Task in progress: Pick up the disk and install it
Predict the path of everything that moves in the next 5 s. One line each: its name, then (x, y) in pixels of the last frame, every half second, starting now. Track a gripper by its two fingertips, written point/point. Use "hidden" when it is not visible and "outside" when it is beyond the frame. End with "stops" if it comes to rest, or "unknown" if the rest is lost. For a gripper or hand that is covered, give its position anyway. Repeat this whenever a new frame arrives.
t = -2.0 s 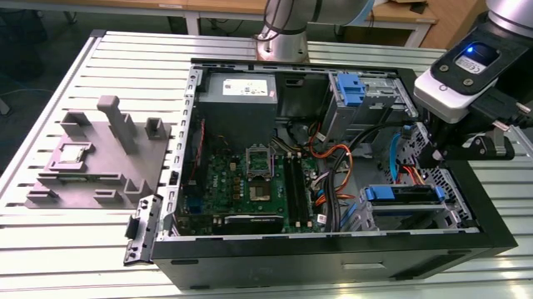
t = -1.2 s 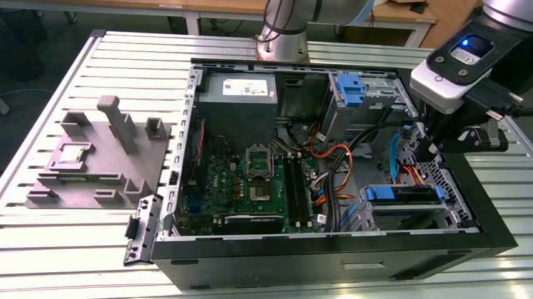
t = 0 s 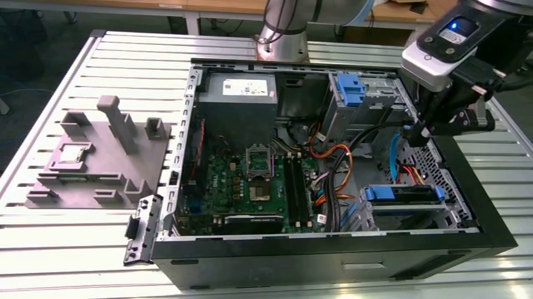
gripper: (417, 143)/(417, 143) (413, 137)/(413, 137) (413, 133)/(413, 133) (414, 134)/(414, 134) (411, 132)/(411, 132) (410, 132)/(410, 132) (411, 130)/(410, 130) (410, 126)/(410, 126) stops

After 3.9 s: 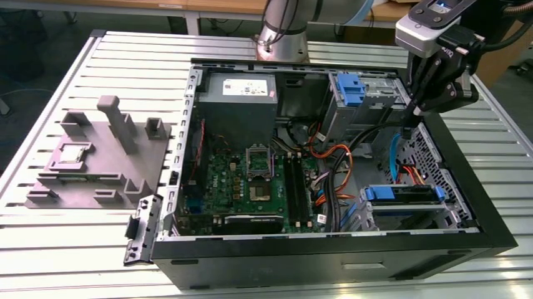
gripper: (409, 125)/(409, 125) (409, 125)/(409, 125) (409, 125)/(409, 125) (410, 126)/(408, 123) (412, 129)/(407, 120) (414, 131)/(407, 120) (411, 135)/(404, 124) (408, 139)/(401, 128) (406, 139)/(401, 132) stops

